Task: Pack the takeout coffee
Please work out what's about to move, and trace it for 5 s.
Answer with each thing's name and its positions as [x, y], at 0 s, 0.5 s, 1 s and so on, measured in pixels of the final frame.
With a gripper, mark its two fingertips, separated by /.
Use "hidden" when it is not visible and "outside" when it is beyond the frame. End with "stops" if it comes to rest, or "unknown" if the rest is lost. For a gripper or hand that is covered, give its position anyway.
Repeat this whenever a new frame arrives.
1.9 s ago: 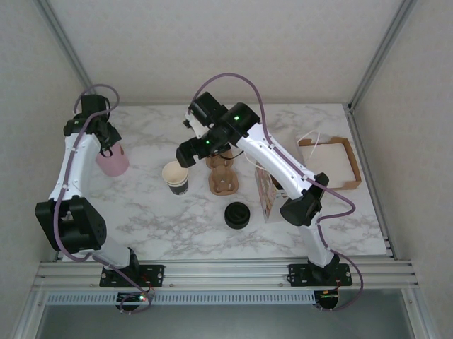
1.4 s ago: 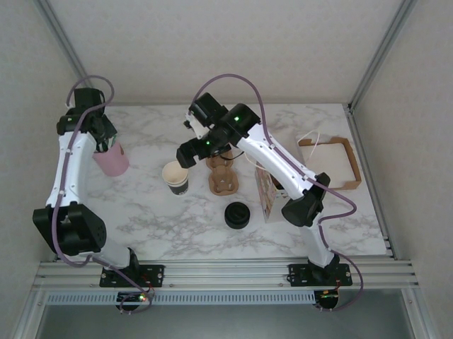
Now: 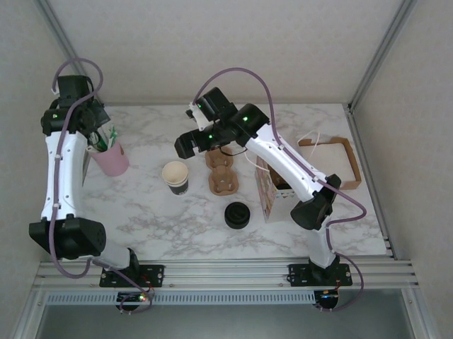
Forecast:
white wrapped straw: [103, 136] hidden [103, 136] [103, 136] [103, 136] [103, 136] [103, 136] [101, 133] [98, 127] [93, 117] [108, 92]
robot's left gripper: [91, 119]/[91, 119] [100, 130]/[100, 130] [90, 132]/[106, 123] [79, 133]/[90, 125] [91, 127]/[98, 121] [89, 130]/[94, 125] [93, 131]/[94, 129] [93, 127]/[93, 127] [85, 121]/[85, 120] [75, 103]/[75, 103] [88, 79]/[88, 79]
robot's right gripper: [182, 150]/[206, 141] [185, 152]/[209, 143] [185, 153]/[209, 145] [184, 154]/[208, 146] [184, 153]/[208, 145] [185, 152]/[208, 145] [184, 152]/[208, 144] [184, 152]/[208, 144] [184, 152]/[208, 145] [184, 151]/[207, 143] [197, 132]/[223, 123]

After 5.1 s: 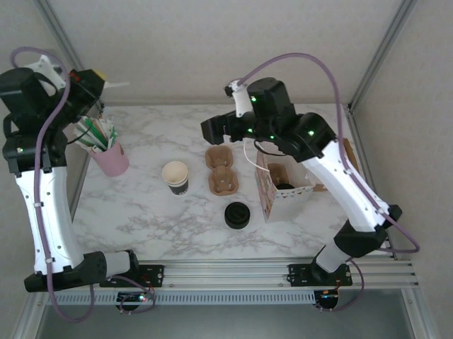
white wrapped straw: [114, 85] [207, 76] [259, 110] [271, 135] hidden hidden hidden hidden hidden hidden hidden
robot's left gripper: [102, 74]/[102, 74] [195, 64]/[195, 64] [251, 97]/[252, 97] [269, 122]/[269, 122] [281, 134]/[285, 134] [275, 125]/[295, 124] [234, 100]/[256, 97] [222, 123]/[241, 117] [226, 136]/[244, 130] stops
robot's right gripper: [205, 126]/[232, 116] [256, 115]/[289, 108] [324, 122]/[364, 125] [322, 133]/[358, 139] [322, 136]/[352, 148] [324, 128]/[351, 143] [338, 131]/[359, 147] [327, 149]/[344, 160] [321, 160]/[336, 169] [317, 169]/[332, 177] [318, 169]/[329, 174]

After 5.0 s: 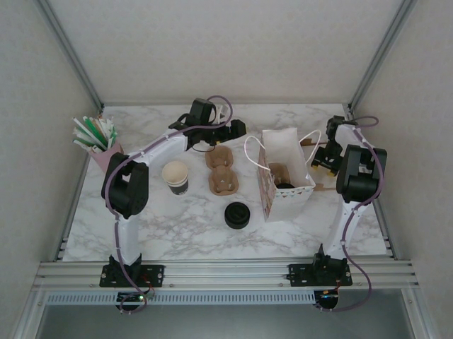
white paper napkin: [328, 165] [328, 165] [328, 165] [328, 165] [328, 165] [331, 160] [341, 138] [352, 105] [325, 96] [291, 116] [282, 137]
robot's left gripper: [228, 138]/[245, 131] [228, 138]/[245, 131] [228, 138]/[245, 131] [228, 138]/[245, 131] [228, 138]/[245, 131] [227, 138]/[244, 132] [221, 131]/[239, 125] [211, 122]/[229, 116] [219, 125]/[236, 122] [238, 141]/[249, 141] [247, 146]/[248, 146]
robot's right gripper: [318, 169]/[329, 174] [321, 167]/[329, 170] [318, 166]/[332, 172] [319, 169]/[327, 172] [323, 166]/[326, 168] [329, 159]/[329, 159] [342, 143]/[342, 143] [355, 116]/[355, 116] [332, 103]/[332, 103] [297, 129]/[297, 129] [294, 146]/[294, 146]

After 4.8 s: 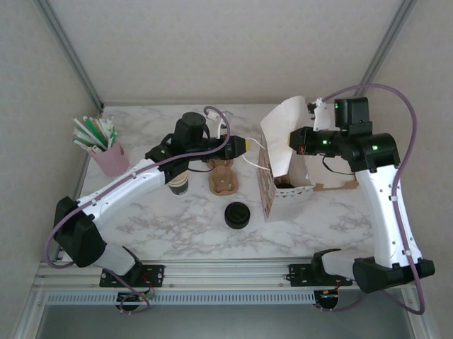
white paper napkin: [282, 132] [282, 144] [284, 155] [285, 159] [284, 161] [284, 162] [284, 166] stops
robot's left gripper: [245, 145]/[249, 145] [247, 145]/[248, 145] [246, 145]/[247, 145] [245, 144]/[250, 144] [244, 143]/[251, 142] [243, 141]/[252, 141] [243, 141]/[252, 141] [243, 141]/[251, 140] [242, 140]/[252, 140] [240, 138]/[253, 137] [231, 129]/[250, 129]
robot's right gripper: [290, 140]/[290, 140] [292, 153]/[292, 153] [291, 165]/[291, 165] [290, 167]/[294, 166] [287, 162]/[295, 160] [280, 145]/[292, 144] [282, 142]/[282, 142] [281, 156]/[281, 156] [278, 156]/[285, 156] [276, 156]/[287, 155] [273, 149]/[298, 148]

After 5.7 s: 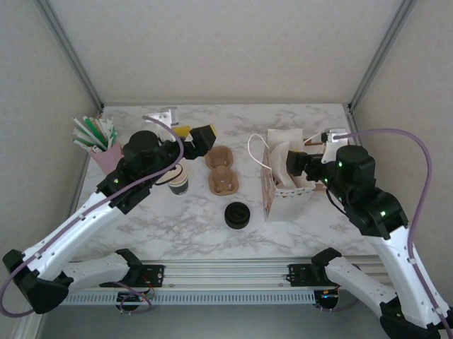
robot's left gripper: [190, 127]/[212, 126] [165, 136]/[190, 130] [149, 127]/[175, 118] [120, 151]/[143, 137] [116, 178]/[139, 164] [110, 178]/[134, 167] [105, 173]/[128, 161] [107, 171]/[131, 160] [113, 169]/[136, 160] [113, 167]/[137, 158] [116, 165]/[141, 157]
robot's right gripper: [293, 151]/[323, 149] [296, 157]/[326, 156] [303, 139]/[333, 141] [349, 149]/[374, 168] [339, 175]/[359, 193] [326, 177]/[347, 190] [314, 170]/[337, 180] [301, 166]/[325, 171] [301, 165]/[325, 169] [300, 161]/[324, 165] [299, 163]/[322, 166]

